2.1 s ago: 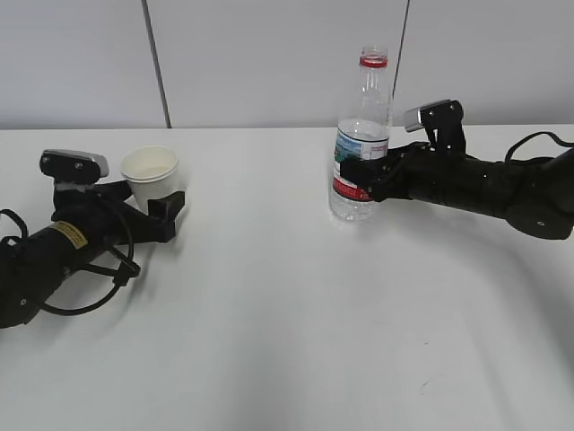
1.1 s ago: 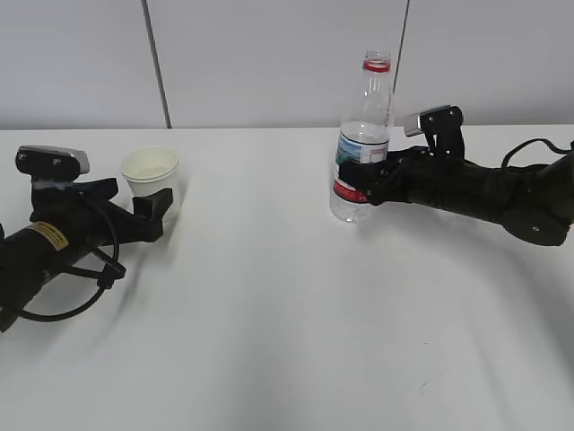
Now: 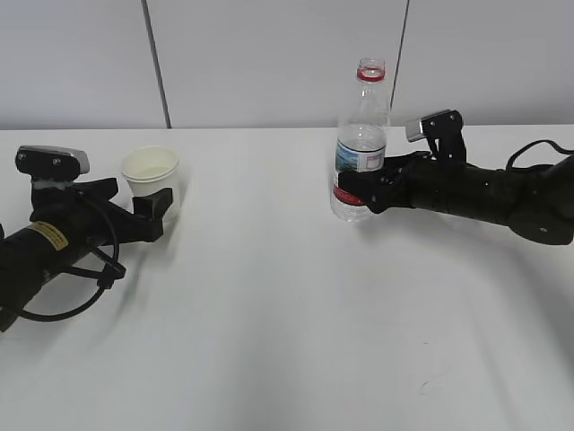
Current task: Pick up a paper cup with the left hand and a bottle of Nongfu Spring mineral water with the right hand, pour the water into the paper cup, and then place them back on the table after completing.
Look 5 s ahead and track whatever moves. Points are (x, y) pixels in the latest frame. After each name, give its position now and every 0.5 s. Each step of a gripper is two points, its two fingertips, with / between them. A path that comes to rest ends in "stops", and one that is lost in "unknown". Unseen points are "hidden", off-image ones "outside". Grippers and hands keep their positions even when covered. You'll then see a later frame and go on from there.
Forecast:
robot's left gripper: (127, 189)/(165, 195) (127, 189)/(165, 195) (128, 189)/(165, 195) (131, 187)/(168, 194) (123, 159)/(161, 167) (91, 129)/(134, 136) (61, 117)/(104, 119) (44, 132)/(89, 133) (36, 148)/(82, 150) (3, 146)/(53, 145) outside
robot's right gripper: (346, 182)/(371, 170) (355, 186)/(378, 173) (366, 193)/(390, 180) (371, 185)/(396, 172) (375, 171)/(400, 158) (386, 125)/(414, 114) (407, 81)/(442, 76) (438, 57)/(479, 54) (437, 57)/(477, 64) (446, 56)/(486, 63) (449, 59)/(488, 66)

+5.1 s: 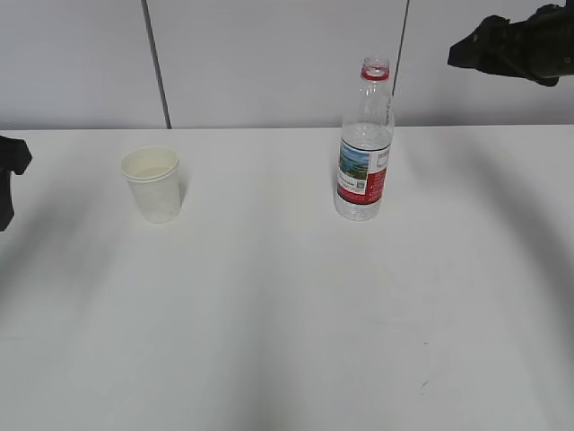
robot's right gripper: (452, 61)/(490, 68) (454, 62)/(492, 68) (454, 64)/(492, 67) (454, 64)/(492, 67) (453, 64)/(491, 67) (454, 64)/(492, 67) (459, 62)/(498, 65) (463, 60)/(503, 63) (484, 55)/(527, 57) (486, 81)/(531, 77) (500, 96)/(549, 89)

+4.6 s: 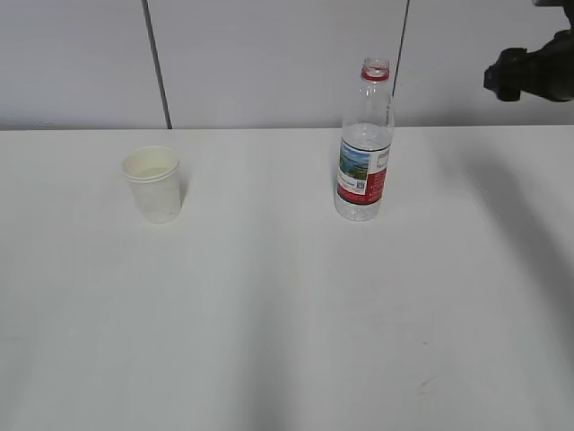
robot's right gripper: (489, 83)/(535, 79) (503, 99)/(553, 93) (521, 131)/(572, 123) outside outside outside stops

